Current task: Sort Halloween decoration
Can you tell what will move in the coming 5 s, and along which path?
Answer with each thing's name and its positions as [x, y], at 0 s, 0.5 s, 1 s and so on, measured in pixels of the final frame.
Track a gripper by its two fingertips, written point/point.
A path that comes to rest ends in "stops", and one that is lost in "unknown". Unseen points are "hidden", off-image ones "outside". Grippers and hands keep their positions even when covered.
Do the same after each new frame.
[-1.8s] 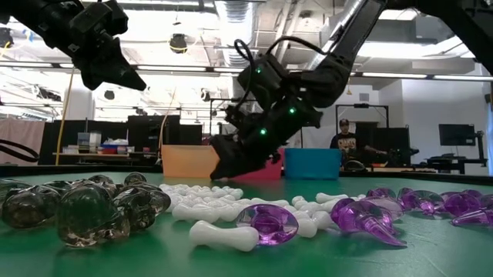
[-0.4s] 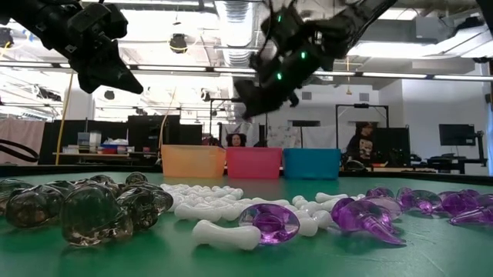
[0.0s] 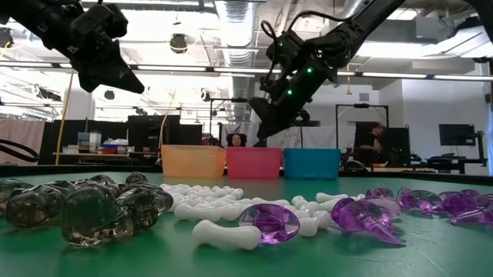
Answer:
purple translucent witch hat: hidden hidden hidden hidden hidden hidden hidden hidden hidden [406, 132] [299, 102]
robot's left gripper: [142, 90]/[142, 90] [140, 92]/[141, 88] [149, 77]/[149, 72] [152, 72]/[153, 66] [153, 72]/[153, 67] [155, 69]/[155, 64] [155, 70]/[156, 64] [153, 71]/[155, 66] stops
robot's right gripper: [257, 136]/[262, 136] [254, 69]/[261, 72] [337, 58]/[338, 69] [447, 23]/[440, 45] outside/[491, 133] outside outside outside outside [419, 135]/[419, 135] [287, 98]/[287, 98]

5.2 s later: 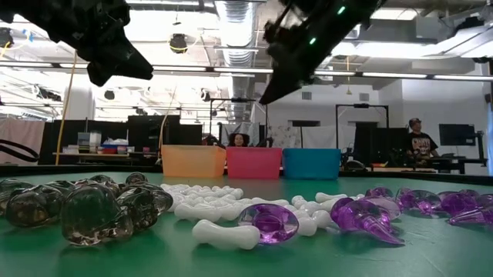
purple translucent witch hat: [407, 199] [407, 199] [407, 199] [407, 199] [407, 199] [407, 199] [407, 199] [405, 199] [379, 194] stops
robot's right gripper: [262, 103]/[262, 103] [263, 139]/[269, 140] [311, 89]/[316, 99] [383, 105]/[396, 116] [399, 157]/[416, 168] [408, 188]/[426, 196] [404, 190]/[416, 195] [402, 189]/[402, 189] [319, 136]/[319, 136] [359, 124]/[371, 135] [369, 155]/[381, 162]

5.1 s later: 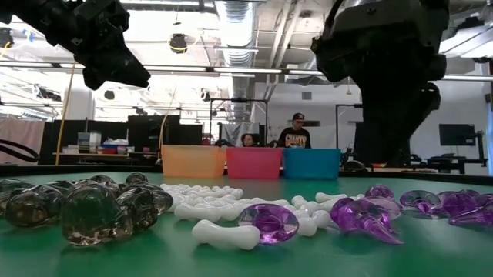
purple translucent witch hat: [379, 194] [373, 189] [343, 172] [287, 141] hidden hidden hidden hidden hidden hidden hidden
robot's right gripper: [369, 158]/[382, 164] [391, 198]/[399, 198] [369, 187]/[369, 187] [283, 138]/[284, 138] [275, 132]/[275, 132] [272, 123]/[277, 125] [377, 122]/[372, 131] [383, 162]/[374, 170] [387, 180]/[375, 187] [400, 194]/[384, 198] [395, 209]/[392, 210]

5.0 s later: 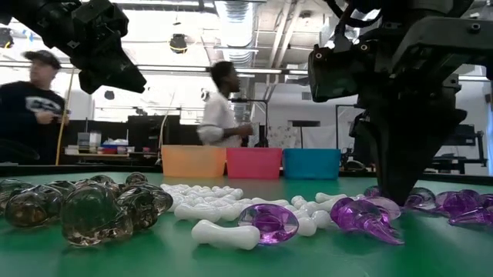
purple translucent witch hat: [378, 195] [358, 181] [302, 152] hidden hidden hidden hidden hidden hidden hidden hidden
purple translucent witch hat: [419, 199] [423, 201] [423, 201] [423, 201] [423, 201] [423, 201] [423, 201] [423, 201] [421, 201] [412, 197] [323, 163]
robot's right gripper: [396, 210]/[392, 210] [371, 193]/[371, 193] [305, 149]/[305, 149] [261, 125]/[261, 125] [264, 126]/[268, 127] [320, 124]/[321, 131] [400, 138]/[403, 146] [403, 163]/[412, 166] [429, 210]/[437, 208] [427, 214]/[427, 214] [330, 169]/[330, 169]

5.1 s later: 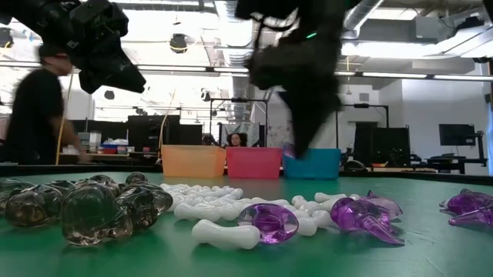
purple translucent witch hat: [470, 197] [470, 197] [470, 197] [470, 197] [470, 197] [470, 197] [463, 199] [437, 196] [408, 192] stops
purple translucent witch hat: [462, 205] [462, 205] [462, 205] [462, 205] [462, 205] [462, 205] [454, 206] stops
robot's right gripper: [296, 157]/[297, 157] [261, 133]/[261, 133] [262, 132]/[271, 135] [376, 79]/[376, 91] [438, 112]/[451, 114] [455, 164]/[469, 158] [464, 212]/[482, 207] [441, 205]/[441, 205] [384, 184]/[384, 184] [407, 158]/[402, 157] [413, 173]/[399, 170]

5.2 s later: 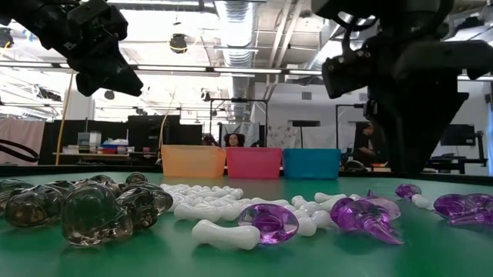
purple translucent witch hat: [408, 192] [404, 190] [375, 171] [337, 146] hidden hidden hidden hidden hidden hidden hidden
robot's left gripper: [139, 93]/[140, 88] [140, 93]/[142, 88] [140, 93]/[142, 88] [141, 92]/[143, 87] [142, 90]/[145, 85] [144, 89]/[146, 84] [143, 90]/[145, 85] [144, 88]/[148, 83] stops
robot's right gripper: [413, 176]/[400, 175] [406, 203]/[397, 198] [391, 195]/[391, 195] [300, 119]/[300, 119] [258, 117]/[261, 117] [243, 78]/[246, 82] outside outside [440, 92]/[430, 112] [433, 172]/[411, 181] [428, 218]/[404, 215]

